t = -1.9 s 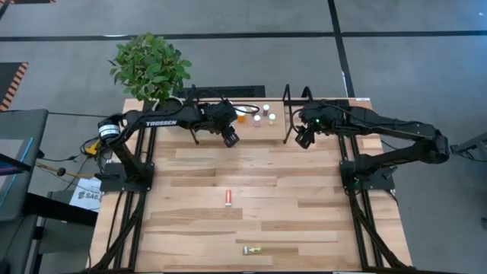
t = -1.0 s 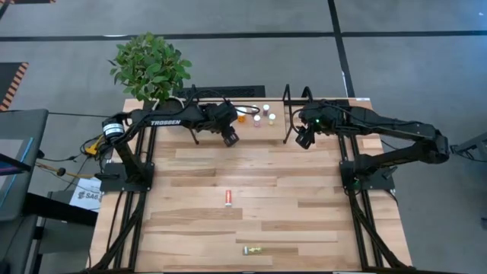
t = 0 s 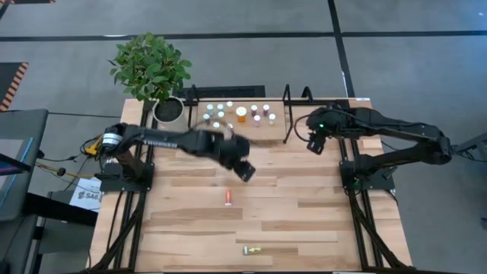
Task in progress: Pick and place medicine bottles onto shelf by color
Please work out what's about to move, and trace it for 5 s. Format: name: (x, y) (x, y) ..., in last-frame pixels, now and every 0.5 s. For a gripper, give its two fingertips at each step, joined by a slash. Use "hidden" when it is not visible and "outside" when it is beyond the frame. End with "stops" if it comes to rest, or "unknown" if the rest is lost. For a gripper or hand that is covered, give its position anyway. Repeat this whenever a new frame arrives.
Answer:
red medicine bottle with white cap: (228, 198) hidden hidden hidden hidden hidden hidden hidden (286, 202) (292, 192) (297, 183)
robot's left gripper: (244, 163)/(250, 169) (231, 199)/(240, 200) (231, 200)/(240, 201) (227, 203)/(235, 203) (222, 199)/(230, 199) (223, 198)/(229, 199) (244, 205)/(248, 207) (279, 199)/(282, 200) (281, 203)/(284, 204) (293, 193)/(296, 192) (294, 190)/(297, 189)
robot's right gripper: (307, 134)/(312, 123) (319, 142)/(322, 130) (326, 146)/(329, 133) (326, 147)/(329, 134) (329, 148)/(331, 135) (329, 148)/(331, 135) (322, 150)/(323, 137) (311, 172)/(306, 159) (303, 192)/(296, 179) (298, 195)/(291, 181) (297, 190)/(292, 176)

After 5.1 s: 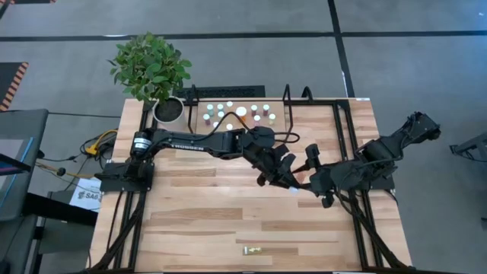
red medicine bottle with white cap: (298, 183) (298, 183) (297, 184) (309, 170) (321, 156) (320, 153) (309, 157) (304, 157) stops
robot's left gripper: (295, 189)/(298, 188) (295, 189)/(298, 188) (295, 189)/(298, 188) (296, 175)/(302, 175) (292, 143)/(298, 145) (304, 147)/(310, 147) (303, 157)/(309, 157) (299, 158)/(305, 158) stops
robot's right gripper: (296, 188)/(292, 174) (296, 186)/(293, 175) (296, 185)/(294, 177) (304, 177)/(302, 170) (323, 160)/(323, 152) (319, 159)/(320, 151) (310, 164)/(310, 157) (305, 161)/(305, 154) stops

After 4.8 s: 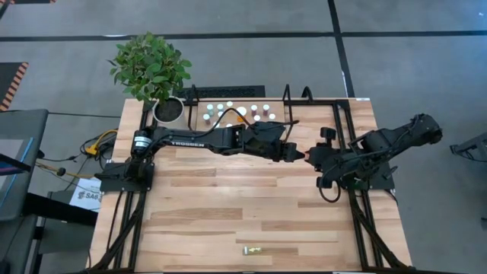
red medicine bottle with white cap: (303, 156) (304, 152) (302, 148) (283, 152) (268, 144) (260, 139) hidden hidden hidden hidden hidden
robot's left gripper: (300, 155)/(304, 156) (301, 152)/(304, 153) (297, 147)/(301, 148) (278, 152)/(282, 152) (264, 142)/(268, 142) (257, 140)/(261, 140) (250, 138)/(253, 141) (243, 125)/(242, 130) (254, 126)/(252, 131) (252, 127)/(251, 132) (242, 125)/(241, 130)
robot's right gripper: (304, 161)/(304, 154) (308, 163)/(308, 150) (324, 153)/(325, 136) (338, 144)/(340, 128) (343, 140)/(344, 123) (342, 121)/(348, 104) (345, 112)/(352, 96) stops

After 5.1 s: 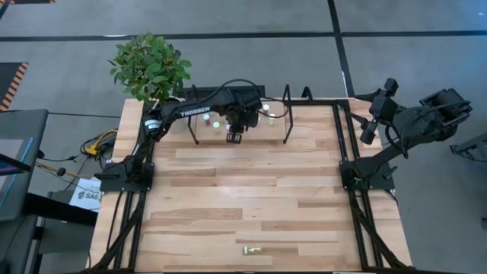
robot's left gripper: (241, 125)/(240, 130) (240, 128)/(239, 132) (239, 127)/(238, 131) (240, 120)/(240, 128) (249, 114)/(250, 122) (266, 136)/(267, 145) (254, 197)/(253, 208) (251, 236)/(254, 246) (254, 250)/(256, 261) (250, 247)/(251, 257) (248, 241)/(249, 249)

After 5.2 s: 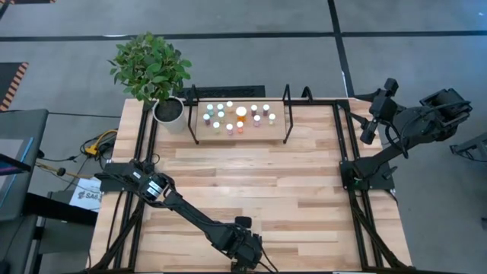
yellow-green medicine bottle with white cap: hidden hidden hidden hidden hidden (293, 187) (303, 179) (316, 169) (319, 160) stops
robot's left gripper: (249, 241)/(249, 248) (249, 238)/(248, 244) (247, 222)/(246, 226) (269, 193)/(268, 198) (283, 175)/(285, 180) (287, 188)/(289, 191) (311, 175)/(312, 175) (319, 178)/(320, 175) (323, 164)/(324, 161) (325, 160)/(326, 157) (324, 167)/(326, 163)
robot's right gripper: (344, 113)/(352, 97) (344, 113)/(352, 97) (344, 113)/(352, 97) (343, 113)/(351, 98) (333, 124)/(339, 110) (329, 155)/(329, 140) (345, 188)/(337, 172) (340, 183)/(331, 165) (332, 159)/(329, 141) (327, 156)/(324, 138) (316, 163)/(312, 146)

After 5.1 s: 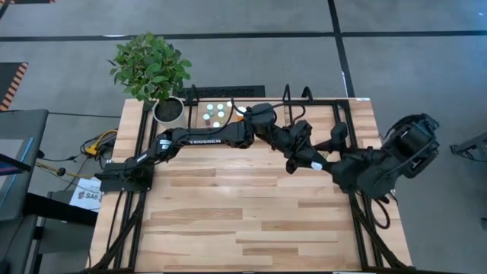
yellow-green medicine bottle with white cap: (320, 160) (320, 160) (320, 160) (320, 160) (328, 156) (336, 152) (334, 162) (328, 170) (317, 170) (308, 169) (304, 167)
robot's left gripper: (324, 167)/(325, 164) (324, 168)/(325, 164) (325, 168)/(326, 164) (325, 167)/(326, 163) (323, 161)/(324, 155) (316, 142)/(317, 137) (281, 159)/(287, 161) (283, 161)/(290, 166) (292, 163)/(298, 173) (293, 170)/(297, 185) (291, 161)/(296, 176)
robot's right gripper: (315, 165)/(311, 148) (321, 162)/(320, 144) (320, 156)/(319, 145) (320, 157)/(319, 148) (321, 155)/(321, 148) (339, 153)/(338, 145) (343, 179)/(342, 172) (335, 181)/(334, 175) (318, 176)/(317, 169) (309, 176)/(307, 168) (305, 175)/(304, 168)

